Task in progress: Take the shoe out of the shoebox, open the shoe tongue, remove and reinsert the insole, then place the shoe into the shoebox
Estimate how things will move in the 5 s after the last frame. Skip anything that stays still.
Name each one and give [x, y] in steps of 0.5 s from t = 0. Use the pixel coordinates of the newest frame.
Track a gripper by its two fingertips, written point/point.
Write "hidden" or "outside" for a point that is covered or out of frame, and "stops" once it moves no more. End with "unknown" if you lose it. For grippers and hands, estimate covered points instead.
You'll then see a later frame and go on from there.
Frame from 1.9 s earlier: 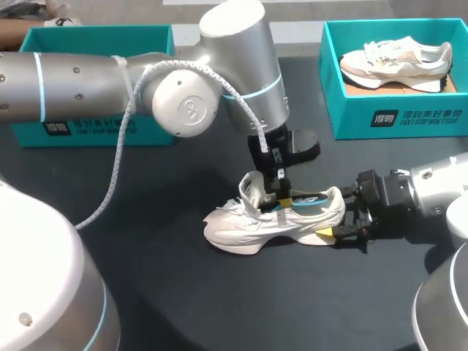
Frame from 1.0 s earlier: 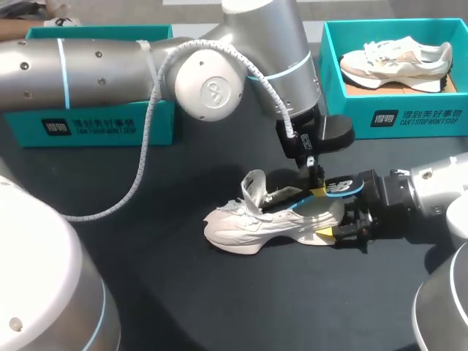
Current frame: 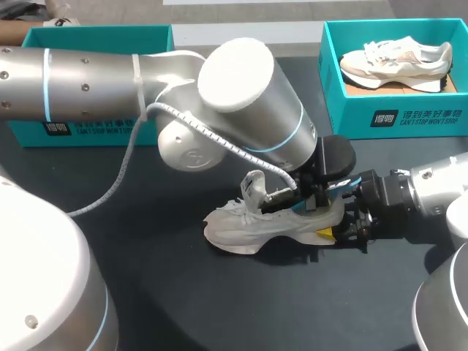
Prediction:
blue and black insole: [307, 197] [306, 197] [306, 197] [312, 197] [321, 176] [326, 156] [326, 144] [318, 145] [309, 148] [309, 142] [318, 135]
robot's left gripper: [324, 189]/[325, 205] [324, 190]/[326, 202] [321, 192]/[323, 200] [333, 192]/[333, 194] [343, 171]/[343, 173] [356, 132]/[356, 134] [348, 135]/[348, 136] [343, 117]/[343, 118] [329, 110]/[329, 110] [328, 103]/[329, 102] [336, 86]/[336, 86]

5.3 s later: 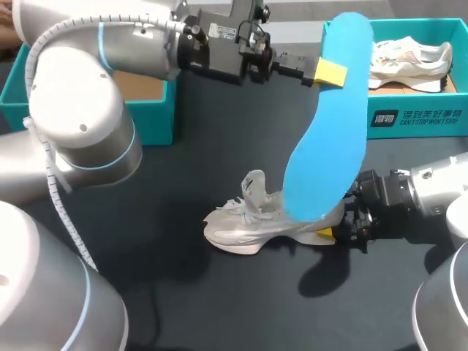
blue and black insole: [330, 125] [322, 126] [310, 130] [296, 136] stops
robot's left gripper: [343, 82]/[343, 82] [339, 68]/[339, 67] [318, 81]/[318, 80] [298, 88]/[298, 87] stops
robot's right gripper: [317, 235]/[316, 209] [317, 235]/[315, 209] [317, 235]/[315, 209] [317, 235]/[315, 209] [317, 235]/[315, 209] [318, 237]/[317, 205] [329, 237]/[328, 205] [337, 229]/[338, 197] [337, 227]/[338, 195] [332, 215]/[331, 181] [328, 214]/[324, 181]

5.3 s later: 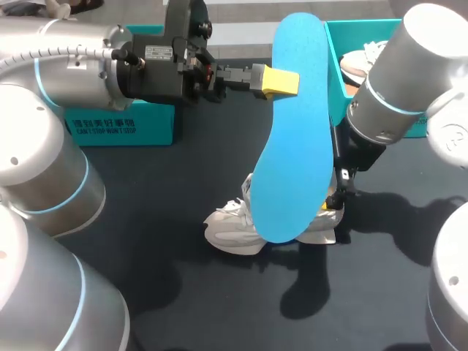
white sneaker: [273, 219] [273, 219] [273, 219] [273, 220] [272, 219] [273, 209] [280, 199] [285, 199] [285, 205] [281, 212] [279, 214]
robot's right gripper: [325, 212]/[321, 179] [298, 211]/[293, 178] [288, 212]/[286, 200] [295, 217]/[293, 197] [293, 211]/[293, 210] [297, 205]/[298, 204] [303, 201]/[304, 201] [307, 202]/[309, 202] [300, 216]/[301, 216] [296, 225]/[297, 225] [281, 210]/[304, 213]

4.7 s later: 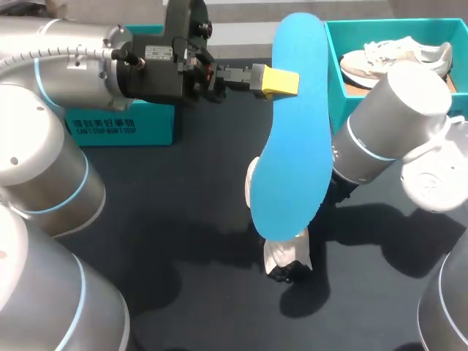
blue and black insole: [294, 135] [294, 135] [294, 135] [294, 135] [294, 135] [291, 132] [280, 121] [281, 120] [276, 144] [271, 153] [267, 150]
robot's left gripper: [298, 88]/[298, 87] [298, 88]/[298, 87] [298, 88]/[298, 87] [298, 88]/[298, 87] [298, 88]/[298, 87] [296, 92]/[296, 91] [281, 104]/[280, 105] [281, 109]/[280, 112] [271, 146]/[270, 149] [268, 162]/[268, 164] [263, 165]/[262, 166]
robot's right gripper: [289, 222]/[299, 222] [289, 208]/[317, 212] [294, 182]/[318, 194] [321, 146]/[330, 172] [333, 121]/[337, 152] stops

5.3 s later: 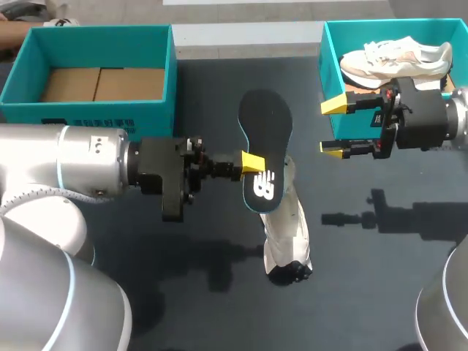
blue and black insole: [265, 148] [282, 156] [294, 152] [298, 148] [303, 152] [300, 158] [298, 158] [298, 159] [297, 161] [295, 157] [293, 156]
robot's left gripper: [263, 168]/[262, 169] [282, 176]/[281, 177] [293, 171]/[293, 172] [299, 177]/[298, 180] [272, 154]/[261, 178] [269, 140]/[244, 173] [283, 126]/[250, 160] [305, 120]/[260, 146] [308, 125]/[257, 140] [309, 125]/[256, 133] [313, 121]/[260, 130]
robot's right gripper: [322, 116]/[321, 149] [302, 123]/[302, 141] [296, 126]/[296, 138] [296, 131]/[296, 133] [301, 135]/[301, 137] [297, 142]/[297, 143] [295, 141]/[295, 143] [294, 144]/[294, 146] [293, 145]/[293, 147] [291, 143]/[292, 145] [289, 142]/[289, 144]

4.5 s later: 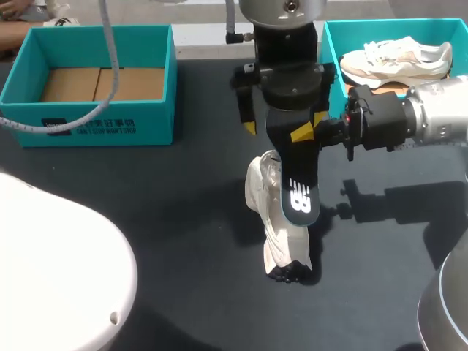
blue and black insole: [295, 157] [293, 156] [293, 154] [298, 154] [304, 154] [305, 154] [303, 156] [295, 158] [288, 159] [284, 159] [281, 159]
robot's left gripper: [309, 125]/[256, 133] [313, 121]/[260, 130] [318, 110]/[267, 126] [298, 118]/[250, 139] [276, 124]/[238, 151] [263, 121]/[237, 150] [255, 120]/[238, 152] [255, 126]/[246, 157] [265, 129]/[264, 146] [275, 122]/[274, 136] [285, 126]/[284, 132]
robot's right gripper: [291, 143]/[292, 145] [289, 142]/[289, 144] [290, 140]/[290, 141] [293, 138]/[293, 139] [299, 137]/[300, 139] [301, 137]/[301, 139] [302, 139]/[302, 140] [291, 140]/[291, 142] [283, 141]/[283, 142] [278, 140]/[278, 142] [276, 140]/[276, 142]

